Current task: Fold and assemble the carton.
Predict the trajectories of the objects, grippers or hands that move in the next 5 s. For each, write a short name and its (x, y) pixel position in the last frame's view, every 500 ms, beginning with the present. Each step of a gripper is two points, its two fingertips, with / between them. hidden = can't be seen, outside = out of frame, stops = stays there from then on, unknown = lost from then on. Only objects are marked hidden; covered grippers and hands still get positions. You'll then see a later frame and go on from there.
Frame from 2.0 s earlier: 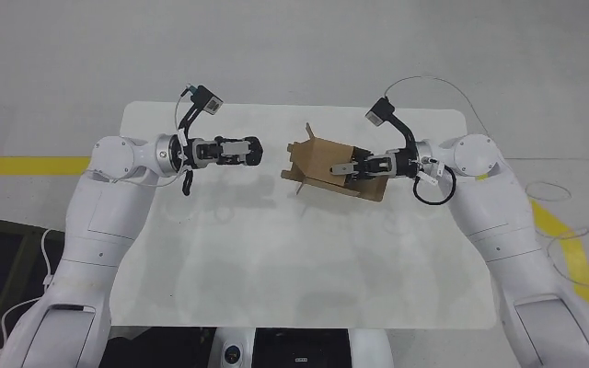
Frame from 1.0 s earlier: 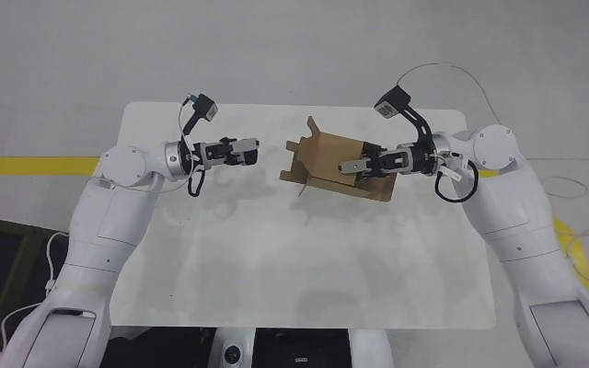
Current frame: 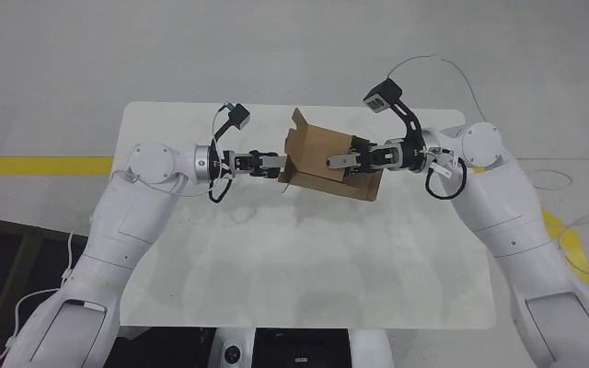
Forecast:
brown cardboard carton: (328, 161) (321, 163) (318, 165) (318, 163) (322, 154) (333, 137) (331, 138) (320, 151) (315, 156) (314, 156) (320, 164)
robot's left gripper: (280, 166)/(287, 161) (284, 164)/(291, 159) (283, 161)/(289, 154) (286, 162)/(291, 157) (280, 160)/(285, 154) (281, 169)/(287, 166) (283, 164)/(289, 160) (280, 159)/(286, 155) (284, 165)/(290, 162) (287, 167)/(293, 166) (269, 155)/(273, 150)
robot's right gripper: (326, 164)/(326, 164) (318, 169)/(318, 169) (315, 176)/(315, 176) (315, 173)/(314, 173) (324, 159)/(324, 159) (339, 138)/(339, 138) (326, 142)/(326, 142) (316, 159)/(316, 159) (313, 162)/(313, 162) (313, 162)/(313, 162) (323, 165)/(323, 165)

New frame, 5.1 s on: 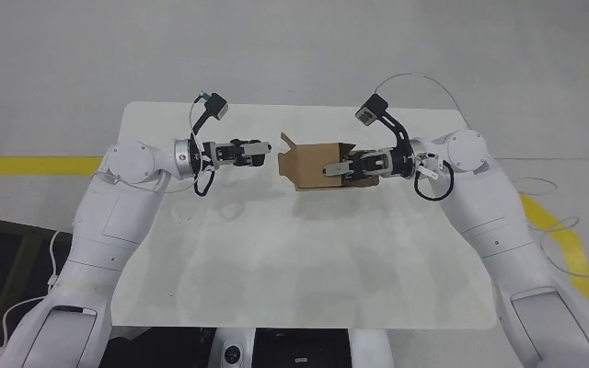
brown cardboard carton: (322, 167) (307, 188) (310, 177) (313, 167) (308, 170) (309, 168) (315, 163) (318, 161) stops
robot's left gripper: (264, 153)/(269, 147) (255, 146)/(260, 138) (268, 159)/(274, 153) (276, 168)/(283, 163) (278, 166)/(285, 161) (278, 166)/(285, 162) (266, 158)/(270, 152) (264, 150)/(270, 153) (265, 152)/(277, 151) (260, 154)/(272, 152) (266, 157)/(278, 156)
robot's right gripper: (322, 172)/(322, 172) (307, 195)/(307, 195) (310, 179)/(310, 179) (311, 173)/(311, 173) (306, 176)/(306, 176) (304, 178)/(304, 178) (321, 161)/(321, 161) (317, 164)/(317, 164) stops

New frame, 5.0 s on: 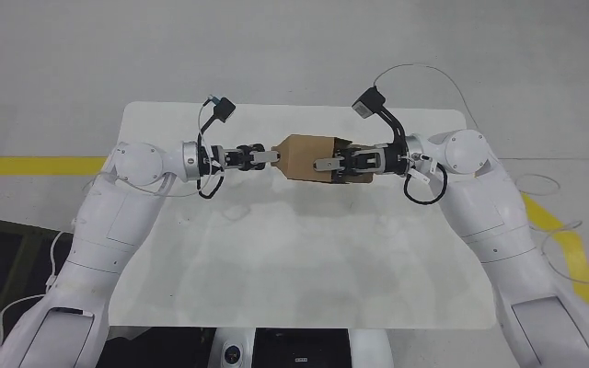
brown cardboard carton: (318, 159) (318, 162) (317, 164) (315, 166) (314, 167) (314, 167) (314, 167) (315, 167) (316, 167) (320, 177) (323, 187)
robot's left gripper: (266, 157)/(278, 156) (269, 159)/(281, 159) (275, 161)/(287, 162) (276, 161)/(287, 162) (277, 162)/(288, 162) (279, 163)/(290, 164) (281, 165)/(288, 163) (284, 164)/(287, 160) (275, 160)/(281, 157) (258, 161)/(269, 176) (244, 161)/(262, 199)
robot's right gripper: (313, 166)/(313, 166) (310, 168)/(310, 168) (306, 173)/(306, 173) (305, 173)/(305, 173) (304, 174)/(304, 174) (304, 173)/(304, 173) (306, 173)/(306, 173) (304, 175)/(304, 175) (308, 172)/(308, 172) (314, 180)/(314, 180) (310, 192)/(310, 192)

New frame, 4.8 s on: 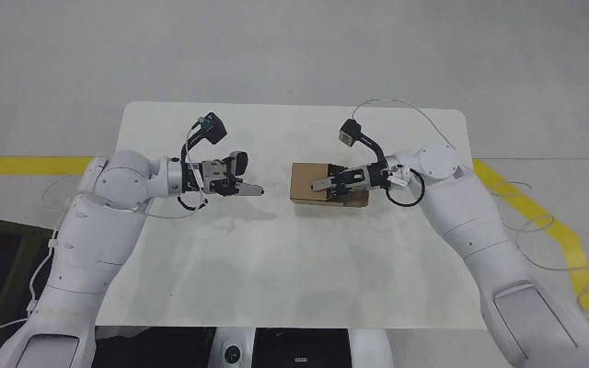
brown cardboard carton: (323, 185) (323, 189) (324, 193) (324, 194) (324, 194) (324, 194) (324, 194) (323, 194) (320, 194) (317, 194) (315, 196)
robot's left gripper: (247, 162)/(263, 193) (242, 170)/(261, 214) (240, 171)/(260, 216) (251, 182)/(271, 227) (279, 191)/(298, 234) (285, 170)/(307, 213) (285, 158)/(303, 214) (284, 162)/(302, 217) (285, 169)/(304, 220) (295, 167)/(308, 221) (294, 170)/(302, 225)
robot's right gripper: (310, 187)/(311, 187) (311, 193)/(311, 193) (321, 179)/(328, 192) (337, 180)/(338, 189) (353, 189)/(350, 190) (358, 199)/(353, 196) (358, 198)/(352, 196) (355, 204)/(352, 201) (340, 209)/(344, 212) (331, 204)/(332, 208) (324, 199)/(324, 206)

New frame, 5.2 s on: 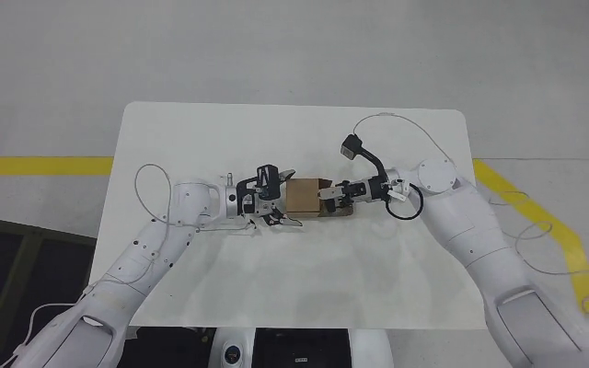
robot's right gripper: (320, 195)/(321, 202) (312, 190)/(312, 201) (325, 186)/(327, 194) (333, 184)/(335, 191) (325, 184)/(329, 192) (326, 174)/(329, 180) (316, 188)/(317, 194) (313, 192)/(312, 202) (311, 187)/(310, 200) (328, 186)/(328, 198) (325, 184)/(324, 195)

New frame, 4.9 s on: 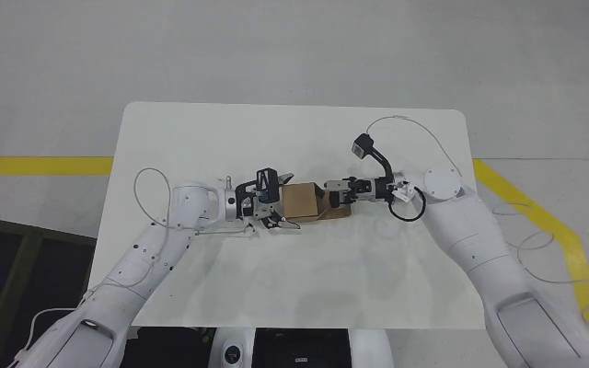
brown cardboard carton: (312, 202) (312, 202) (311, 203) (310, 203) (308, 204) (305, 206) (303, 208) (304, 208) (305, 208) (308, 215) (309, 217)
robot's right gripper: (327, 185)/(326, 197) (320, 185)/(320, 196) (325, 190)/(323, 200) (315, 190)/(315, 199) (312, 198)/(309, 208) (303, 199)/(300, 211) (297, 199)/(296, 210) (305, 192)/(304, 204) (333, 186)/(335, 195) (337, 192)/(341, 201) (349, 198)/(349, 204)

